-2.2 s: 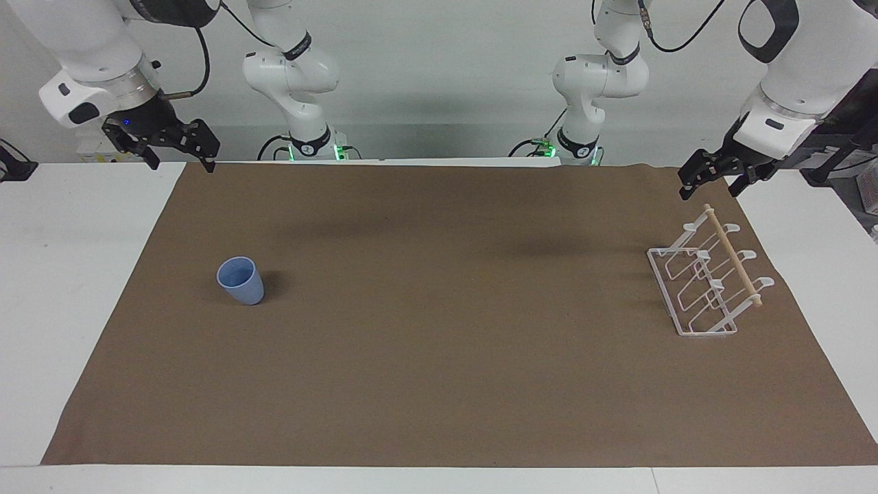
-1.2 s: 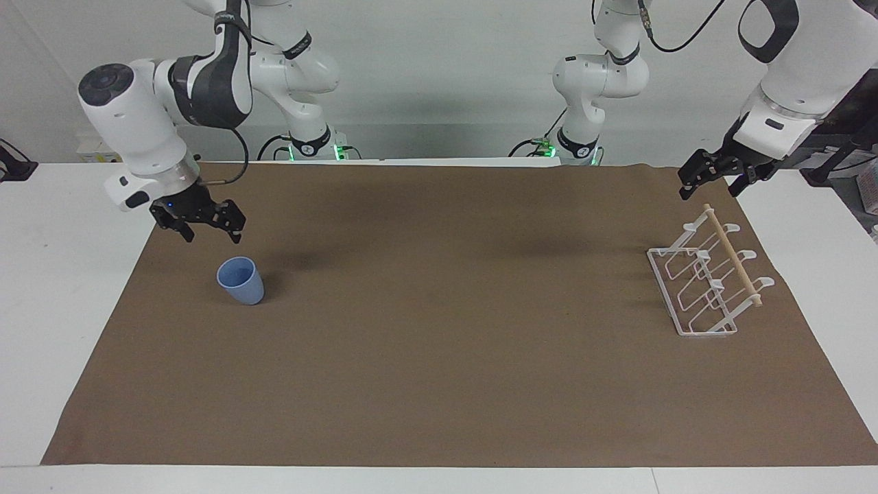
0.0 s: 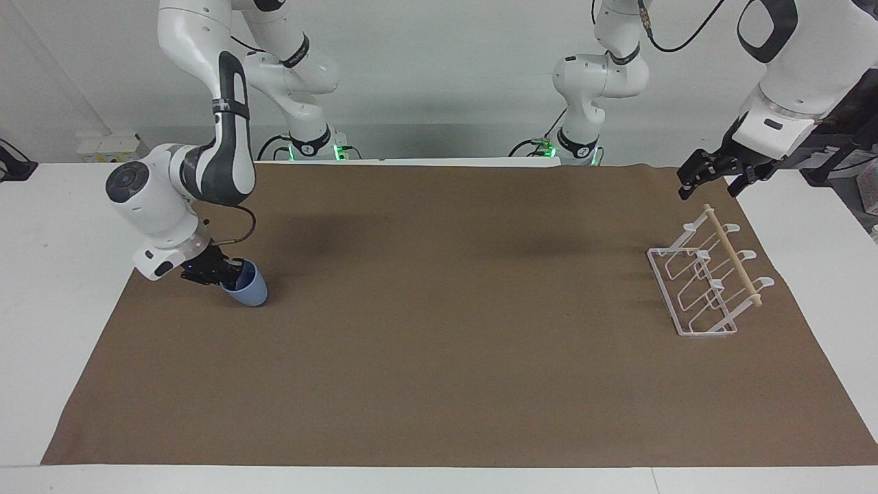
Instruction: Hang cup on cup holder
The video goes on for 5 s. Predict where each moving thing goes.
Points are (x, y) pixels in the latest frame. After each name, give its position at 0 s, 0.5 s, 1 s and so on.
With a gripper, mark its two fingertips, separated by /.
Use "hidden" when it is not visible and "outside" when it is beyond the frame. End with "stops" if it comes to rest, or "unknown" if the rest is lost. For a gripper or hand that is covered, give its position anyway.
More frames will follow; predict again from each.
blue plastic cup: (244, 283) (258, 259) (335, 220) (421, 203) (444, 212) (450, 214) (454, 213) (451, 213) (450, 213) (455, 215) (558, 236)
robot's left gripper: (686, 194)/(732, 191) (686, 194)/(731, 191) (677, 185)/(722, 181) (602, 192)/(629, 175) (538, 199)/(542, 171) (506, 220)/(493, 186) (473, 230)/(462, 195) (463, 233)/(453, 203) (460, 233)/(451, 205) (467, 234)/(458, 206) (560, 251)/(551, 224)
robot's right gripper: (232, 288)/(234, 288) (246, 267)/(248, 267) (329, 228)/(330, 227) (416, 205)/(418, 205) (436, 214)/(437, 214) (442, 216)/(443, 216) (447, 214)/(448, 214) (446, 214)/(447, 214) (444, 214)/(448, 215) (394, 217)/(414, 217) (289, 232)/(321, 232)

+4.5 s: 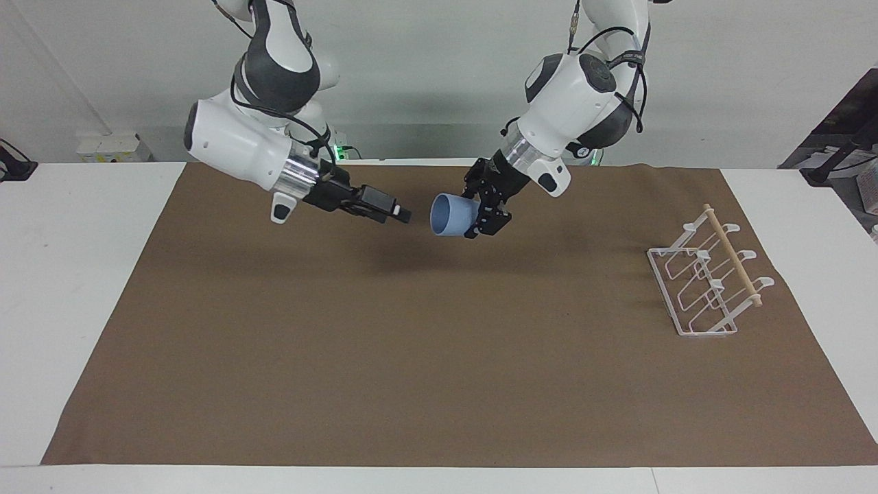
blue plastic cup: (457, 215) (563, 237) (684, 251) (718, 262) (743, 272) (744, 278) (732, 281) (711, 291) (704, 297) stops
robot's left gripper: (469, 235)/(460, 207) (567, 252)/(558, 225) (703, 264)/(688, 238) (751, 278)/(740, 248) (756, 286)/(748, 255) (757, 294)/(751, 263) (736, 295)/(734, 266) (737, 290)/(738, 250) (737, 267)/(750, 226) (697, 237)/(728, 210) (682, 202)/(730, 197)
robot's right gripper: (388, 218)/(409, 217) (283, 232)/(315, 233) (169, 180)/(216, 186) (154, 155)/(205, 162) (157, 156)/(208, 162) stops

